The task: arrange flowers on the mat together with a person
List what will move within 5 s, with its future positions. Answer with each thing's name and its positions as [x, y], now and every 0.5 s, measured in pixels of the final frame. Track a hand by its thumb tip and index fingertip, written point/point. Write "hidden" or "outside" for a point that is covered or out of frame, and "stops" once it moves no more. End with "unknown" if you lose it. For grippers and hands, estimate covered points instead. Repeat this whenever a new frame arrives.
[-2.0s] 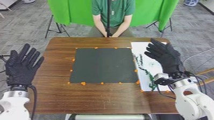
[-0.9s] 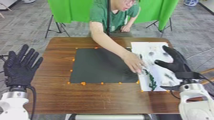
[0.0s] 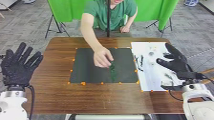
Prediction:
green leafy stem: [113, 70] [83, 73] [84, 73] [85, 73] [87, 73] stops
olive branching stem: [175, 79] [175, 79] [175, 79] [175, 79] [175, 79] [175, 79] [175, 79] [174, 79] [167, 78] [140, 72] [112, 66]
left robot hand: [9, 50]/[23, 43] [9, 50]/[24, 43] [9, 51]/[24, 44] [9, 51]/[24, 44] [10, 52]/[25, 44] [10, 53]/[25, 46] [10, 54]/[25, 47] [12, 54]/[26, 47] [14, 54]/[28, 48] [18, 54]/[32, 48] [23, 54]/[36, 48]
right robot hand: [156, 60]/[166, 44] [167, 51]/[165, 44] [174, 50]/[165, 42] [174, 55]/[175, 45] [175, 61]/[185, 48] [175, 68]/[191, 56] [173, 77]/[190, 68] [174, 80]/[184, 72] [170, 77]/[176, 71] [142, 71]/[147, 66] [115, 66]/[119, 61]
human hand on the left: [113, 60]/[110, 66] [87, 66]/[86, 70] [87, 64]/[83, 73] [95, 51]/[92, 58] [103, 39]/[102, 43] [107, 34]/[106, 37] stops
human hand on the right: [121, 29]/[120, 33] [120, 29]/[119, 33] [121, 29]/[120, 33] [117, 32]/[116, 35] [113, 34]/[112, 37] [111, 35]/[110, 37] stops

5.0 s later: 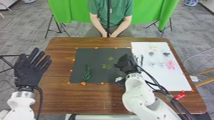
olive branching stem: [112, 66] [99, 66] [96, 72] [97, 72] [98, 72] [99, 73] stops
left robot hand: [23, 54]/[36, 48] [33, 52]/[45, 47] [37, 51]/[49, 47] [33, 53]/[45, 48] [29, 54]/[41, 49] [25, 56]/[38, 50] [22, 55]/[35, 49] [18, 53]/[33, 47] [12, 52]/[28, 45] [6, 51]/[23, 44] [6, 52]/[23, 44]
right robot hand: [115, 66]/[119, 61] [102, 65]/[106, 61] [100, 73]/[103, 68] [102, 75]/[105, 70] [104, 78]/[107, 72] [106, 79]/[109, 73] [105, 77]/[110, 70] [128, 59]/[131, 52] [168, 42]/[157, 35] [201, 36]/[173, 31] [203, 35]/[173, 35]
human hand on the left: [107, 34]/[107, 37] [107, 34]/[107, 37] [107, 34]/[107, 37] [107, 34]/[107, 37] [107, 34]/[107, 37] [107, 34]/[107, 37] [107, 34]/[107, 37] [105, 33]/[105, 37] [95, 32]/[94, 36] [96, 40]/[94, 42] [133, 58]/[132, 61]

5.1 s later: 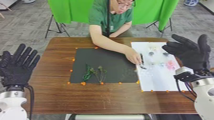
dark green forked stem: [140, 61] [121, 70] [119, 72] stops
white flower: [152, 64] [152, 64] [152, 64] [152, 64] [152, 64] [152, 64] [152, 64] [152, 65] [150, 64] [131, 58] hidden
left robot hand: [6, 52]/[23, 44] [6, 52]/[22, 44] [7, 52]/[23, 44] [13, 54]/[28, 47] [16, 56]/[31, 50] [20, 56]/[35, 49] [22, 55]/[36, 49] [21, 55]/[36, 49] [22, 55]/[36, 49] [21, 56]/[36, 50] [24, 56]/[38, 50]
right robot hand: [204, 35]/[173, 36] [195, 40]/[173, 35] [177, 46]/[166, 38] [171, 46]/[171, 35] [161, 57]/[165, 42] [157, 64]/[157, 51] [153, 67]/[149, 58] [151, 68]/[147, 62] [151, 66]/[146, 62] [132, 60]/[127, 56] [110, 59]/[105, 55]
human hand on the left: [141, 61]/[140, 64] [121, 67]/[119, 70] [118, 72]/[116, 74] [101, 42]/[99, 45] [103, 34]/[101, 37] [107, 34]/[106, 37] stops

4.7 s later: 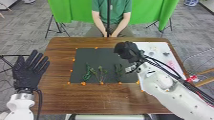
white flower: [119, 55] hidden hidden hidden hidden [82, 73] stops
left robot hand: [20, 57]/[35, 50] [26, 56]/[40, 50] [32, 55]/[46, 50] [36, 54]/[48, 50] [34, 55]/[47, 50] [33, 55]/[45, 51] [30, 56]/[43, 52] [27, 57]/[40, 53] [22, 57]/[36, 51] [18, 58]/[32, 52] [19, 59]/[32, 53]
right robot hand: [120, 56]/[114, 52] [104, 61]/[99, 56] [87, 65]/[83, 61] [77, 68]/[74, 64] [78, 69]/[75, 64] [81, 71]/[77, 63] [88, 56]/[84, 49] [95, 41]/[92, 35] [130, 37]/[130, 32] [169, 42]/[153, 40] [177, 44]/[159, 41]
human hand on the left: [107, 34]/[106, 37] [107, 34]/[106, 37] [107, 34]/[106, 37] [107, 34]/[106, 37] [107, 34]/[106, 37] [107, 34]/[106, 37] [107, 34]/[106, 37] [107, 34]/[106, 37] [107, 33]/[106, 36] [98, 30]/[96, 33] [141, 54]/[140, 58]

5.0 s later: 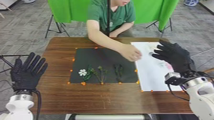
small pale blue flower: [162, 65] [153, 62] [124, 60] [87, 60] stops
pink flower: [171, 65] [171, 65] [171, 65] [171, 65] hidden [171, 65] [171, 65] [170, 65] [167, 65] [161, 64] [140, 59]
left robot hand: [19, 59]/[32, 53] [19, 59]/[33, 53] [20, 58]/[34, 53] [21, 57]/[36, 51] [22, 56]/[37, 50] [22, 56]/[36, 51] [22, 58]/[37, 52] [22, 59]/[36, 53] stops
right robot hand: [177, 44]/[159, 41] [178, 42]/[163, 38] [174, 43]/[163, 36] [165, 45]/[157, 37] [161, 46]/[154, 38] [155, 49]/[154, 39] [164, 60]/[170, 50] [169, 67]/[174, 59] [169, 69]/[170, 62] [164, 67]/[165, 62] [144, 62]/[144, 57]
human hand on the left: [141, 54]/[140, 58] [146, 57]/[145, 60] [124, 58]/[122, 61] [88, 56]/[86, 60] [94, 48]/[92, 52] [107, 34]/[106, 37] stops

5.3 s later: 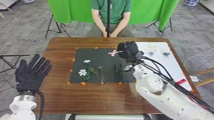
pink flower: [114, 53] [99, 64] [96, 68] [97, 69] stops
small blue-grey flower: [151, 54] [151, 54] [151, 54] [151, 54] [151, 54] [151, 54] [151, 54] [151, 54] [124, 59] [104, 67] [104, 67]
left robot hand: [23, 60]/[37, 54] [30, 58]/[43, 53] [34, 59]/[46, 55] [30, 59]/[44, 54] [26, 58]/[39, 53] [21, 58]/[35, 52] [16, 57]/[31, 52] stops
right robot hand: [119, 55]/[117, 50] [103, 63]/[101, 57] [99, 68]/[96, 61] [106, 67]/[101, 58] [128, 53]/[119, 47] [151, 40]/[138, 36] [169, 30]/[152, 28] [170, 33]/[152, 31] [166, 34]/[149, 32] [163, 36]/[146, 33] [162, 36]/[146, 33]
human hand on the left: [107, 34]/[106, 37] [107, 34]/[106, 37] [107, 34]/[106, 37] [106, 34]/[105, 37] [99, 32]/[98, 35] [93, 31]/[92, 34] [99, 34]/[97, 36] [154, 53]/[149, 56] [125, 57]/[123, 60] [108, 67]/[105, 70] [85, 25]/[83, 31]

